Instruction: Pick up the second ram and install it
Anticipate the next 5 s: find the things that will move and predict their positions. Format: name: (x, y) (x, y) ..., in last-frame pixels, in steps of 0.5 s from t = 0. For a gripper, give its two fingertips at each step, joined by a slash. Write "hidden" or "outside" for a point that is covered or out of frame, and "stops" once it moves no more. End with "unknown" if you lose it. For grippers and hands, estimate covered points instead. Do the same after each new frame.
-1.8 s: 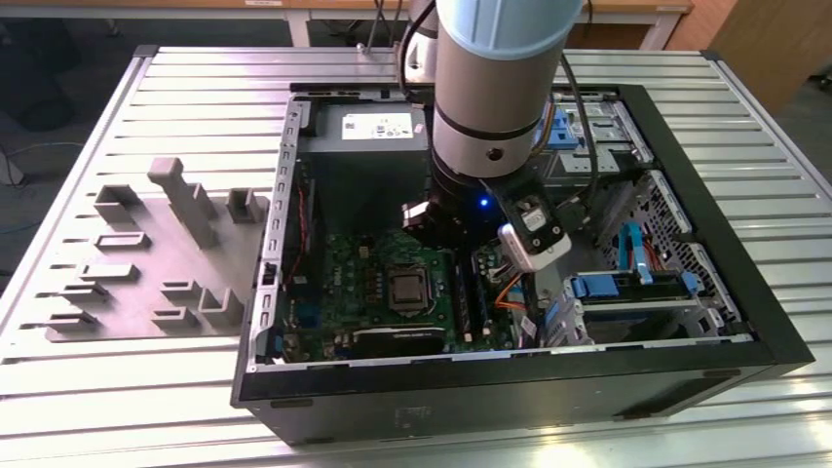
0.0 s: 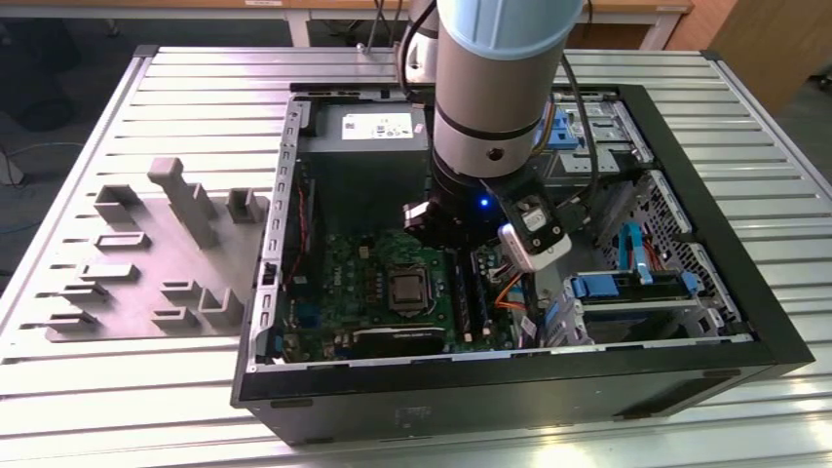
gripper: (463, 274)/(463, 274) (463, 274)/(463, 274) (463, 274)/(463, 274) (462, 269)/(462, 269) (461, 260)/(460, 260) (461, 251)/(460, 251) stops

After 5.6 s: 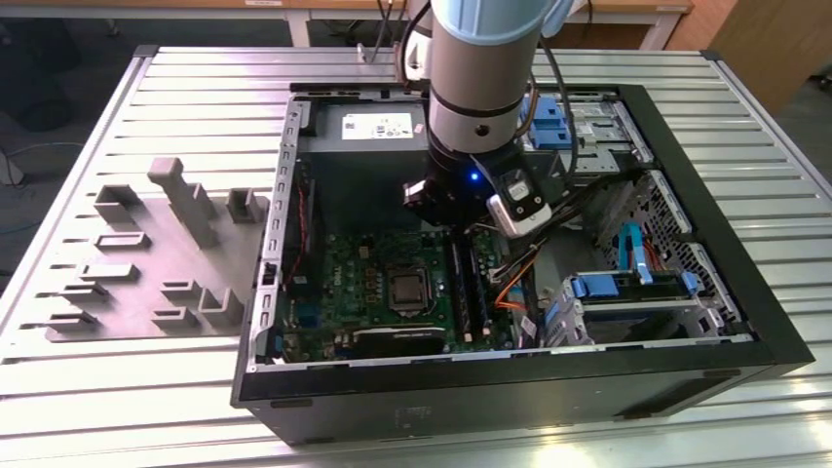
gripper: (458, 251)/(458, 251) (458, 252)/(457, 253) (458, 253)/(457, 253) (458, 253)/(457, 253) (457, 254)/(457, 254) (458, 253)/(457, 253) (459, 247)/(458, 247) (459, 247)/(459, 247) (461, 256)/(460, 256) (463, 269)/(462, 269) (465, 282)/(464, 282)

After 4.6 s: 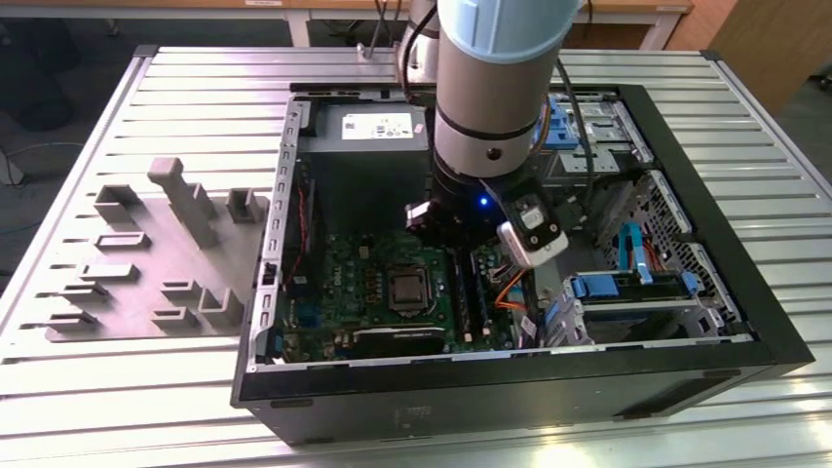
gripper: (463, 272)/(463, 272) (465, 285)/(465, 285) (467, 294)/(466, 294) (467, 298)/(467, 298) (467, 302)/(467, 302) stops

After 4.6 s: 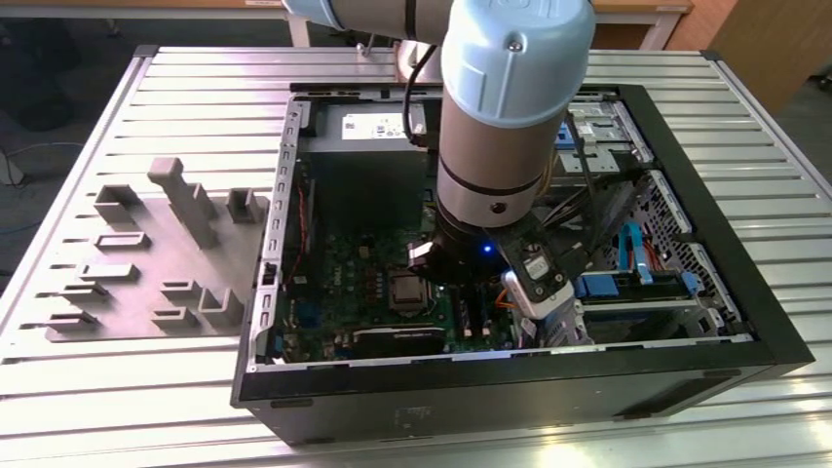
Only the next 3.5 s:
gripper: (466, 307)/(465, 307) (466, 307)/(465, 307) (466, 307)/(465, 307) (466, 305)/(466, 305) (467, 301)/(467, 301) (468, 299)/(467, 299) (466, 292)/(466, 292) (465, 281)/(464, 281)

